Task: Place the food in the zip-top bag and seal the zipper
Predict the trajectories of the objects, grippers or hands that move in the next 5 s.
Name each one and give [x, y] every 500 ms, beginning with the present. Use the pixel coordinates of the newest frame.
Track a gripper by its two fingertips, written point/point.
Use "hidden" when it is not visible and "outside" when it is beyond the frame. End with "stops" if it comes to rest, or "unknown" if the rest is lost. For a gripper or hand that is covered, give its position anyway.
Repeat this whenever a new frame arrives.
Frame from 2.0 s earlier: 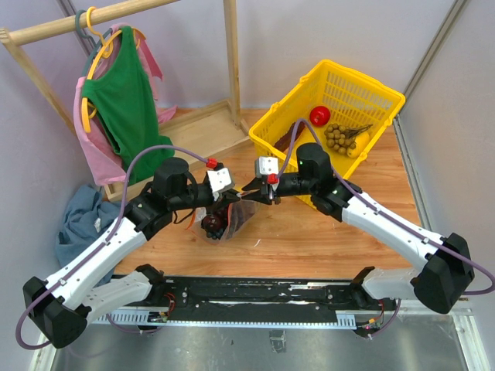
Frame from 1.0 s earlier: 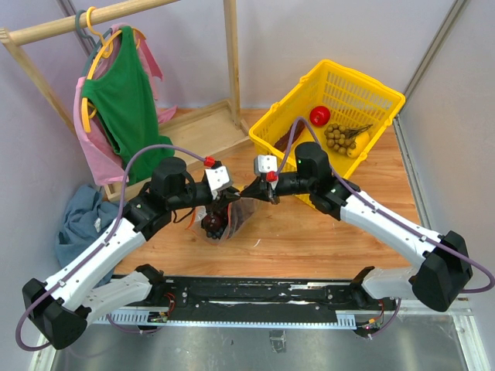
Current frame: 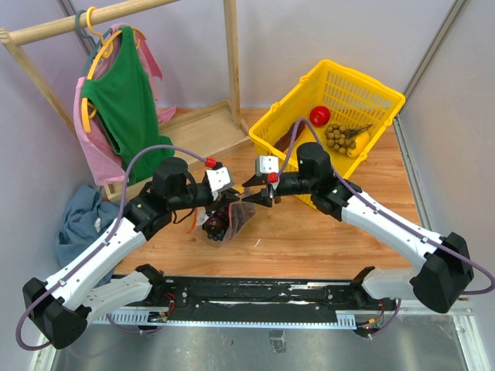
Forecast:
robot's left gripper: [239, 196]/[240, 197] [239, 197]/[240, 199] [237, 194]/[238, 195] [234, 193]/[235, 194] [239, 195]/[240, 196] [235, 191]/[235, 193] [230, 188]/[232, 190] [231, 191]/[232, 193] [233, 194]/[234, 196] [233, 198]/[234, 200] [225, 189]/[231, 196]
robot's right gripper: [242, 199]/[242, 187] [238, 198]/[238, 198] [240, 192]/[240, 192] [241, 195]/[241, 186] [235, 201]/[234, 190] [234, 194]/[234, 193] [237, 184]/[237, 184] [239, 192]/[241, 181] [234, 196]/[234, 186] [232, 199]/[231, 199] [232, 193]/[232, 193]

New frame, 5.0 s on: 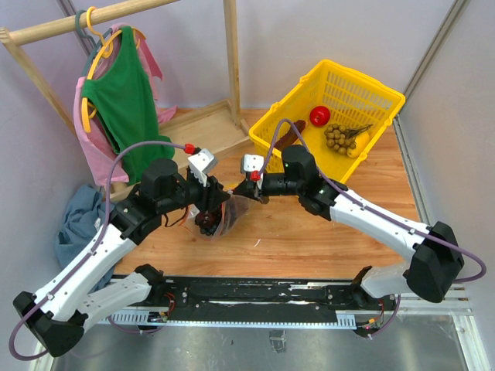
clear zip-top bag with orange zipper: [217, 210] [223, 204] [226, 207] [227, 207] [227, 206] [229, 208] [229, 208] [229, 208] [227, 209] [225, 209] [221, 210]
robot's left gripper: [223, 188]/[230, 195] [218, 186]/[226, 193] [226, 184]/[234, 191] [227, 188]/[235, 196] [230, 193]/[235, 198] [234, 196]/[234, 196] [235, 197]/[235, 197] [230, 190]/[234, 196] [237, 187]/[242, 198] [239, 192]/[240, 194] [236, 192]/[236, 193]

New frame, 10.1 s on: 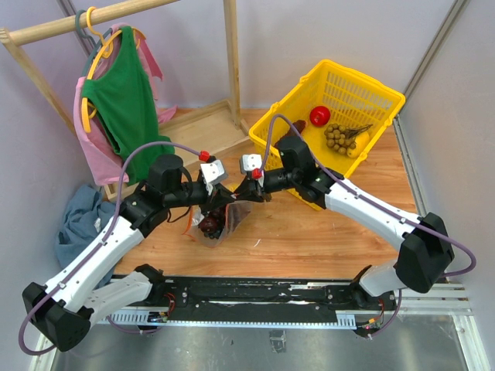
robot's left gripper: [234, 198]/[235, 199] [232, 196]/[233, 196] [231, 197]/[231, 198] [235, 199]/[235, 200] [230, 194]/[232, 196] [229, 194]/[230, 195] [228, 188]/[234, 195] [229, 190]/[235, 196] [232, 196]/[233, 197] [237, 198]/[238, 199] [240, 201]/[241, 203]

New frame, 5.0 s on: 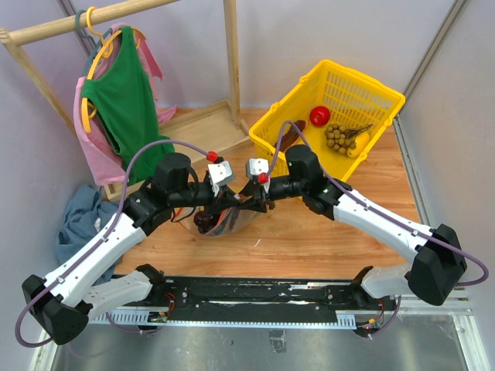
robot's left gripper: [240, 201]/[241, 203] [237, 196]/[239, 200] [238, 192]/[242, 199] [239, 194]/[240, 195] [235, 194]/[235, 194] [236, 198]/[237, 198] [238, 199]/[238, 200] stops
robot's right gripper: [237, 207]/[236, 198] [235, 203]/[235, 203] [237, 200]/[237, 200] [238, 198]/[239, 197] [239, 192]/[239, 192] [241, 196]/[241, 188] [240, 199]/[239, 195] [239, 196]/[239, 196] [243, 182]/[243, 182] [241, 202]/[240, 190] [235, 205]/[235, 202]

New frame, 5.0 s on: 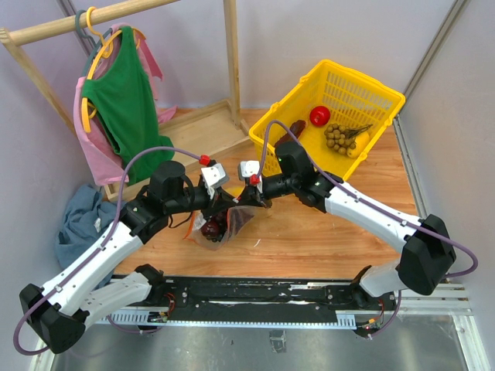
clear zip-top bag with orange zipper: [220, 217] [219, 216] [217, 214] [216, 214] [214, 217] [213, 218] [211, 216] [211, 213] [211, 212] [212, 218] [213, 220]
robot's right gripper: [235, 204]/[235, 204] [234, 202]/[233, 201] [233, 196]/[233, 196] [235, 185]/[235, 185] [240, 209]/[240, 192] [225, 214]/[223, 208] [226, 211]/[226, 210] [227, 201]/[227, 200] [232, 194]/[232, 193] [235, 201]/[234, 193] [232, 205]/[231, 200]

